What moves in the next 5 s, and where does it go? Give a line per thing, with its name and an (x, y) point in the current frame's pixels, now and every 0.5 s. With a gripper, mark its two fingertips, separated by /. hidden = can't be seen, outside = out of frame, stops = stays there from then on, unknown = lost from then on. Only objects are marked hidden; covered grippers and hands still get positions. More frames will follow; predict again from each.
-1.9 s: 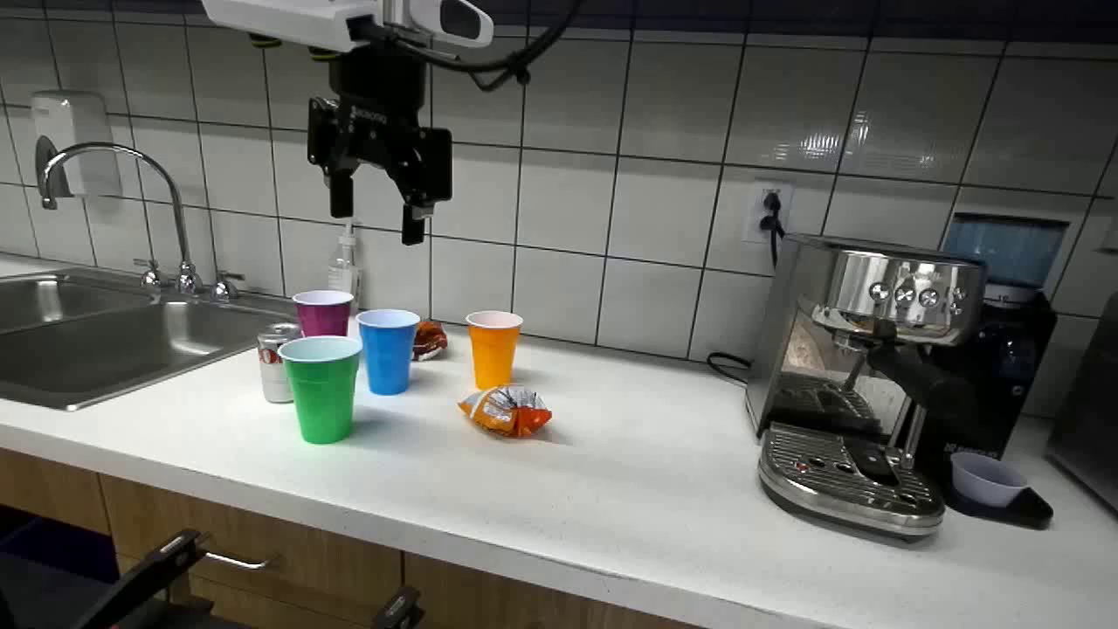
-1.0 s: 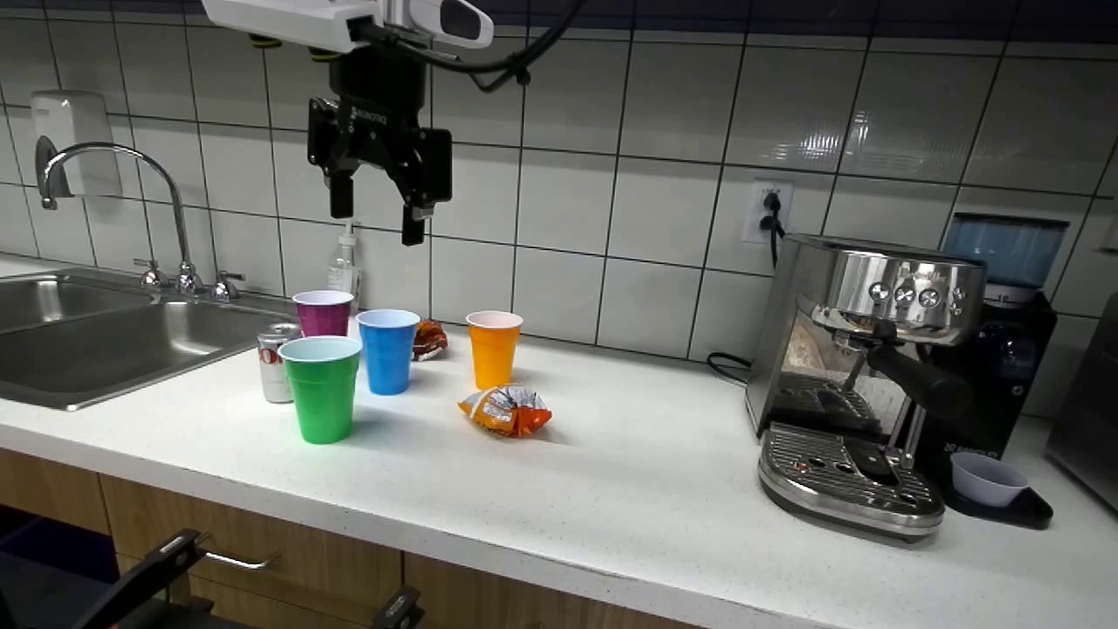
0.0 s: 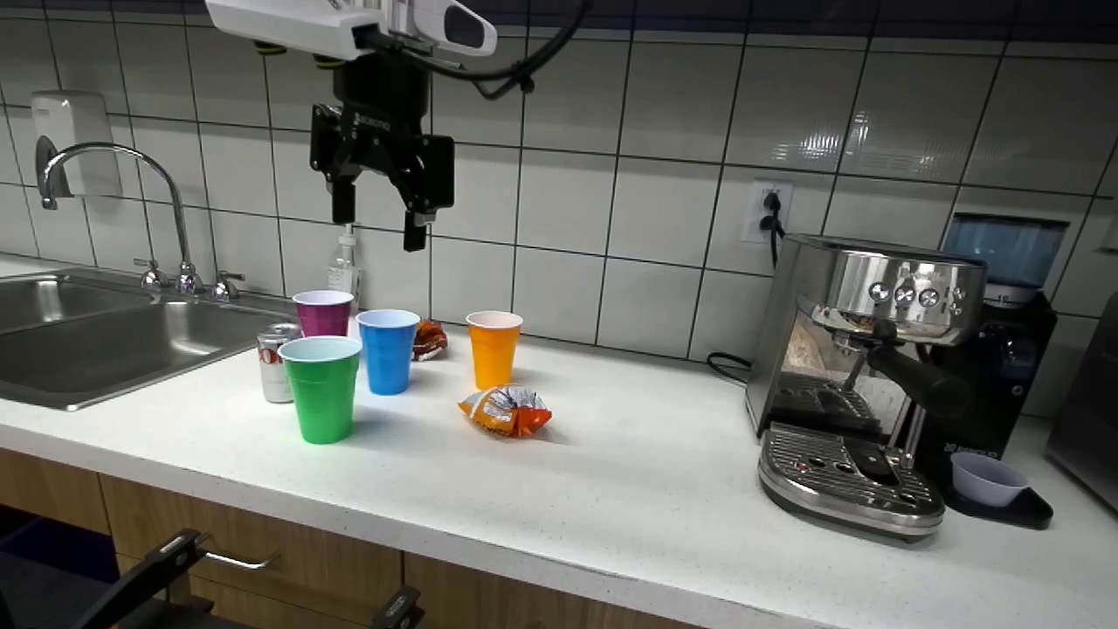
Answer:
gripper: (414, 248)/(346, 224) (413, 257)/(344, 233) (410, 284)/(339, 263) (402, 300)/(331, 282) (398, 307)/(329, 292) (389, 323)/(320, 312) (392, 347)/(323, 342) (393, 363)/(327, 356) (393, 364)/(327, 357) stops

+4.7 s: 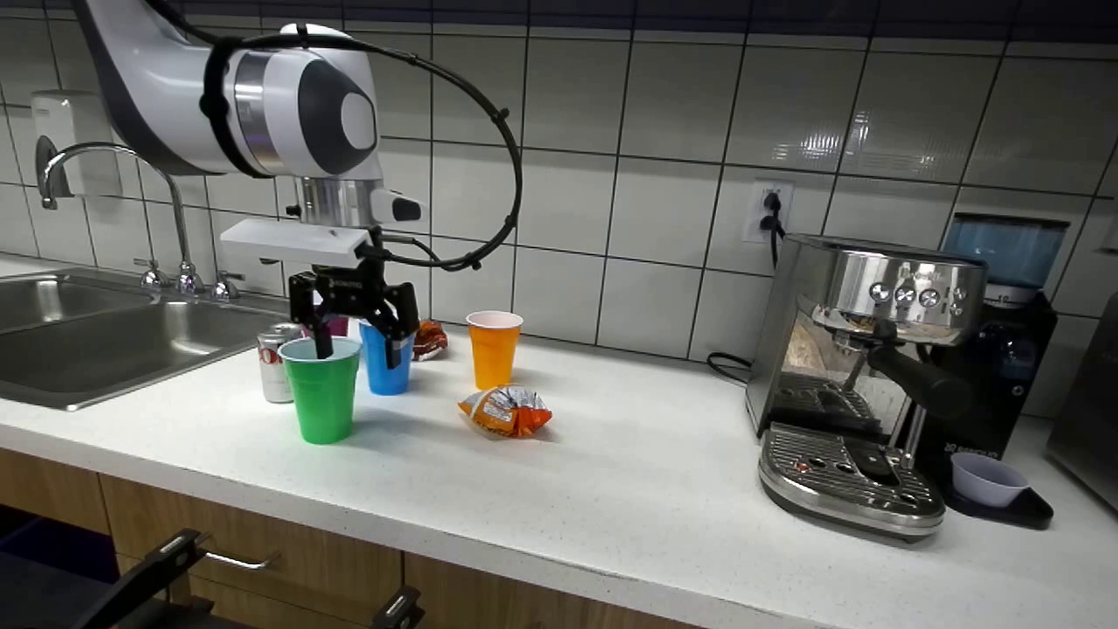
green plastic cup: (321, 388) (322, 388) (323, 389) (323, 389) (325, 373) (326, 330) (330, 292) (339, 270) (352, 260) (364, 260) (376, 265)
gripper: (391, 365)/(326, 358) (390, 374)/(324, 367) (373, 381)/(342, 378) (355, 381)/(352, 381) (354, 365)/(351, 365) (358, 320)/(355, 319) (361, 280)/(357, 279) (370, 263)/(366, 263) (383, 252)/(380, 252) (391, 257)/(388, 257) (398, 266)/(396, 266)

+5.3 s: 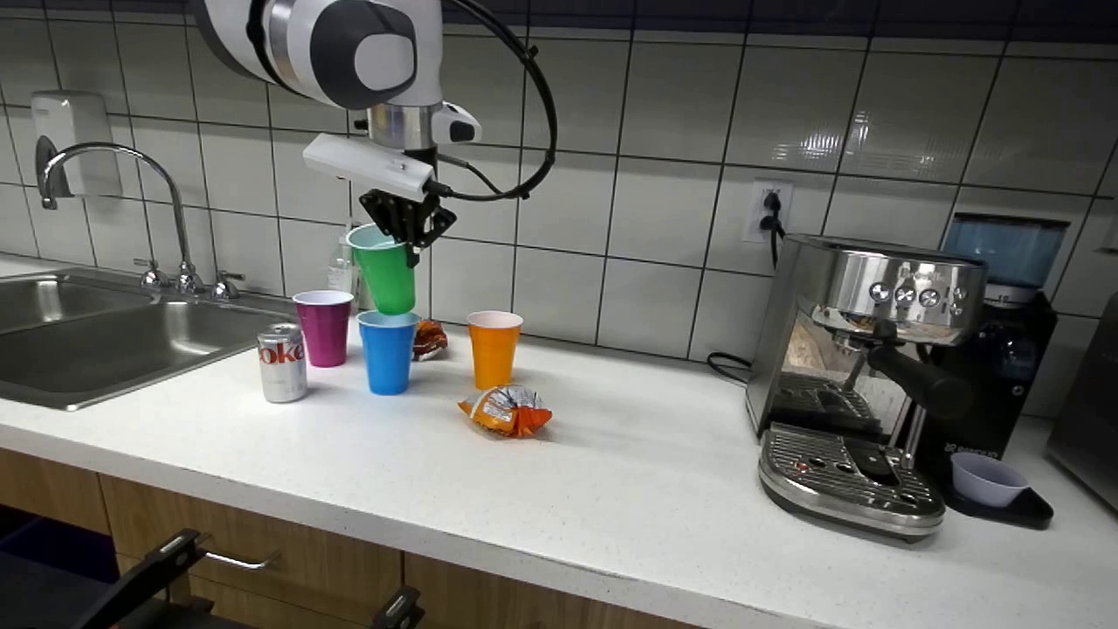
green plastic cup: (384, 267) (388, 271) (381, 280) (379, 289) (380, 307) (383, 323) (387, 332) (392, 343) stops
gripper: (413, 265)/(410, 265) (416, 268)/(413, 267) (407, 277)/(404, 276) (405, 285)/(403, 284) (405, 303)/(402, 302) (408, 319)/(406, 319) (410, 325)/(396, 321) (426, 314)/(382, 303) (438, 302)/(386, 288) (454, 298)/(402, 284) (478, 300)/(426, 289)

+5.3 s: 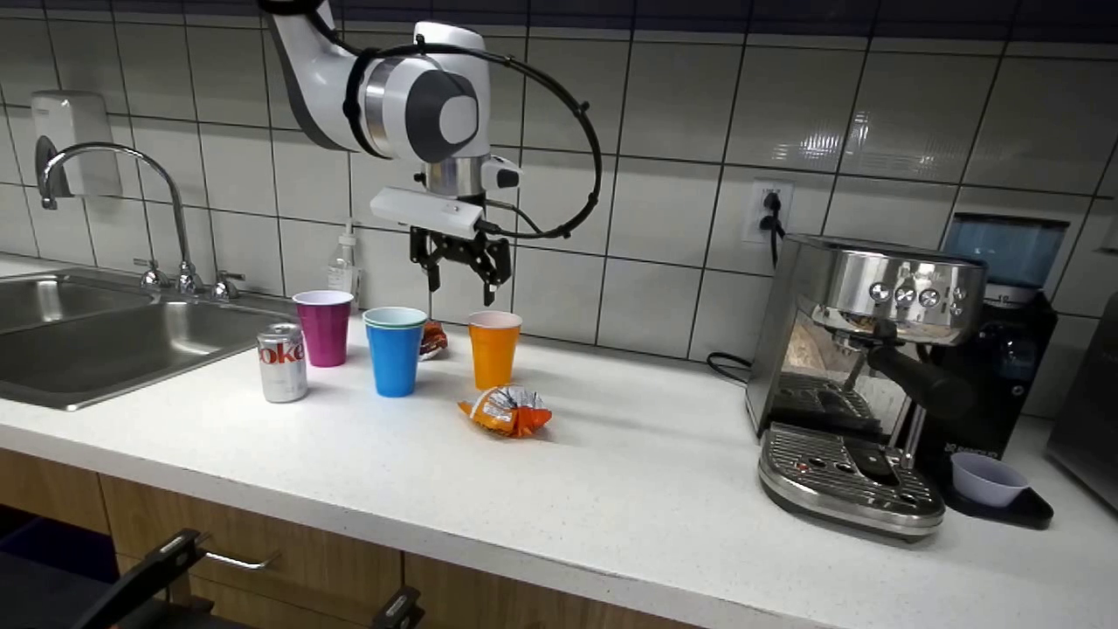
gripper: (487, 304)/(436, 292) (489, 306)/(438, 295) (489, 306)/(438, 295) (486, 308)/(434, 297) (488, 307)/(437, 296) (494, 304)/(445, 293) (496, 309)/(448, 299) (497, 319)/(450, 309) (497, 328)/(451, 318) (490, 332)/(466, 327) (483, 330)/(480, 330)

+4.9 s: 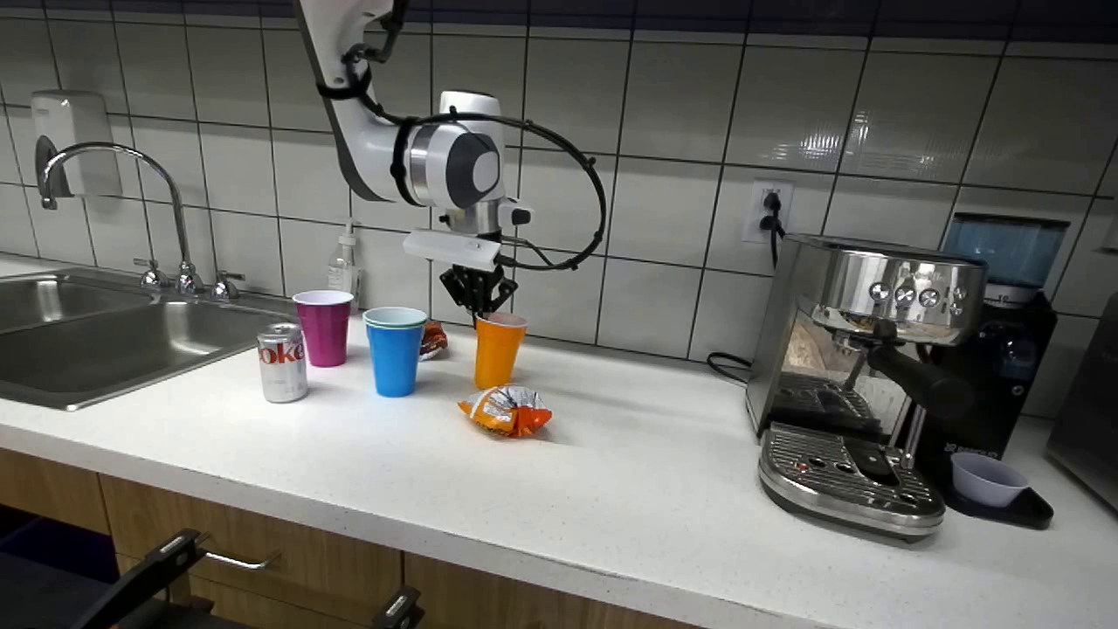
orange plastic cup: (498, 349) (501, 338) (504, 327) (506, 315) (501, 301) (491, 283) (474, 265) (456, 252) (438, 252) (420, 253) (406, 254)
gripper: (481, 331)/(479, 330) (487, 328)/(484, 328) (489, 313)/(487, 313) (488, 297)/(486, 297) (483, 285)/(481, 285) (470, 263)/(468, 263) (451, 245)/(448, 245) (430, 232)/(427, 232) (412, 230)/(409, 231) (395, 234)/(392, 234) (379, 234)/(376, 234)

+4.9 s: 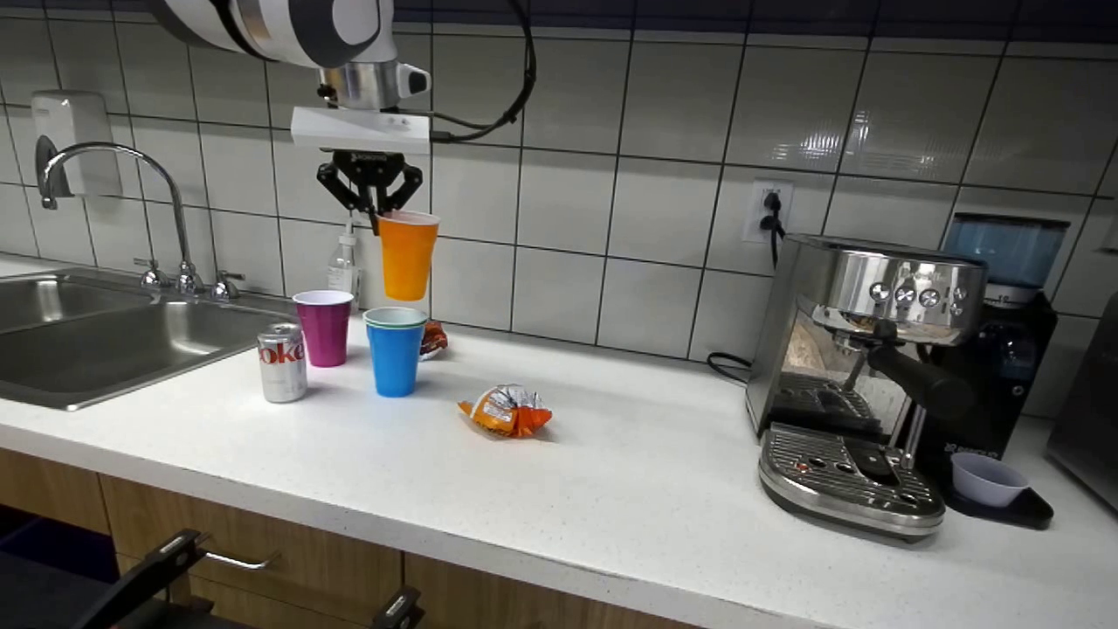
orange plastic cup: (407, 253) (404, 254) (398, 255) (391, 258) (390, 271) (393, 277) (397, 283) (400, 290) (398, 297) (397, 304) (398, 310)
gripper: (381, 233)/(378, 234) (376, 234)/(373, 234) (372, 235)/(369, 235) (364, 238)/(361, 238) (365, 249)/(362, 249) (367, 255)/(364, 255) (373, 262)/(370, 262) (375, 270)/(372, 270) (373, 276)/(370, 277) (370, 283)/(368, 284) (372, 291)/(369, 292)

